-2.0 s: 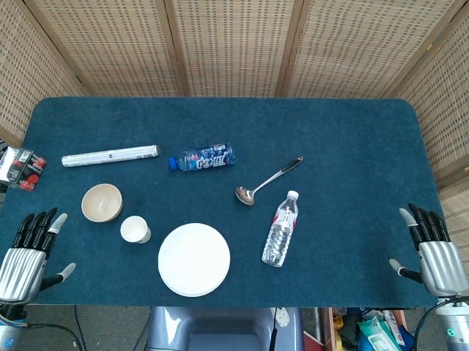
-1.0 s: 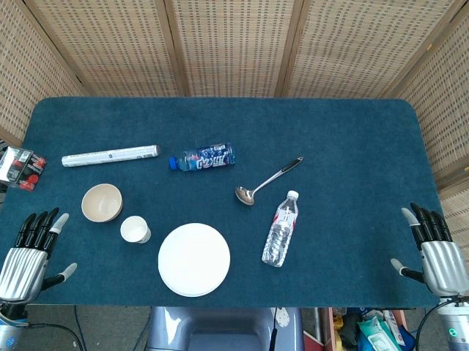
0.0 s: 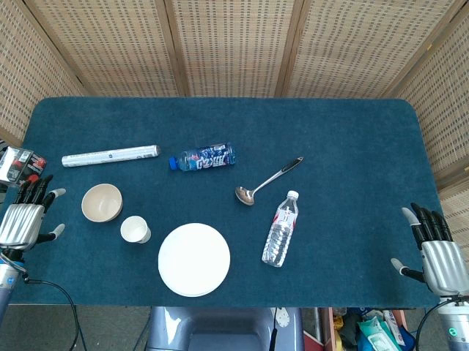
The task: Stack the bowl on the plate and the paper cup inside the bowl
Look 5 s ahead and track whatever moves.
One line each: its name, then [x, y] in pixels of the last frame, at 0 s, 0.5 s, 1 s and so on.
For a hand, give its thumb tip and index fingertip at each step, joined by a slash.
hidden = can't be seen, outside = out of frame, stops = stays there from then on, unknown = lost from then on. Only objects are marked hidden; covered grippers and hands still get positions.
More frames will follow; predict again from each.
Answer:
beige bowl: [102, 203] [102, 203] [102, 203] [102, 203] [92, 203] [86, 193] [115, 203] [146, 229] [161, 253] [171, 255] [181, 255]
left robot hand: [64, 225]/[64, 191] [73, 223]/[78, 200] [78, 226]/[81, 208] [87, 223]/[87, 204] [86, 222]/[87, 208] [81, 214]/[81, 198] [108, 226]/[110, 209] [135, 251]/[141, 235] [148, 272]/[157, 257] [159, 272]/[168, 259] [168, 271]/[178, 258]
right robot hand: [392, 260]/[403, 208] [393, 259]/[405, 208] [393, 259]/[405, 208] [394, 258]/[407, 208] [394, 259]/[406, 208] [394, 259]/[407, 208] [395, 259]/[408, 208] [397, 258]/[411, 208] [398, 257]/[413, 207] stops

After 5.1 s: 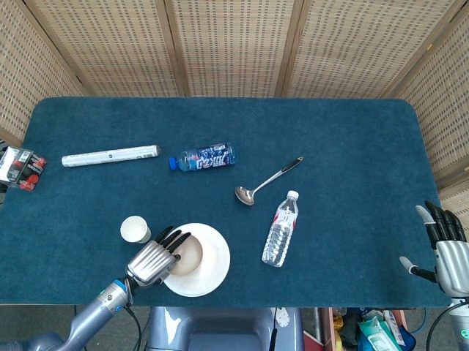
white paper cup: [136, 230] [136, 230] [136, 230] [136, 230] [136, 230] [136, 230] [133, 230] [138, 226] [159, 235] [178, 246] [181, 252]
left robot hand: [170, 271]/[180, 258] [172, 271]/[183, 251] [151, 257]/[159, 233] [130, 247]/[136, 224] [117, 248]/[124, 228] [125, 246]/[131, 227] [125, 241]/[130, 226] [129, 240]/[135, 223] [147, 248]/[156, 233] [167, 257]/[177, 243] [171, 263]/[182, 249]

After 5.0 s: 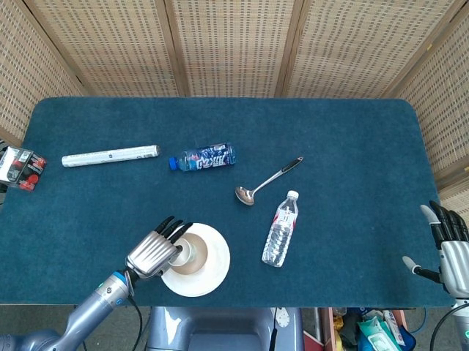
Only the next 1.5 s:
left robot hand: [171, 263]/[182, 249] [173, 260]/[185, 242] [144, 248]/[159, 211] [97, 257]/[96, 211]

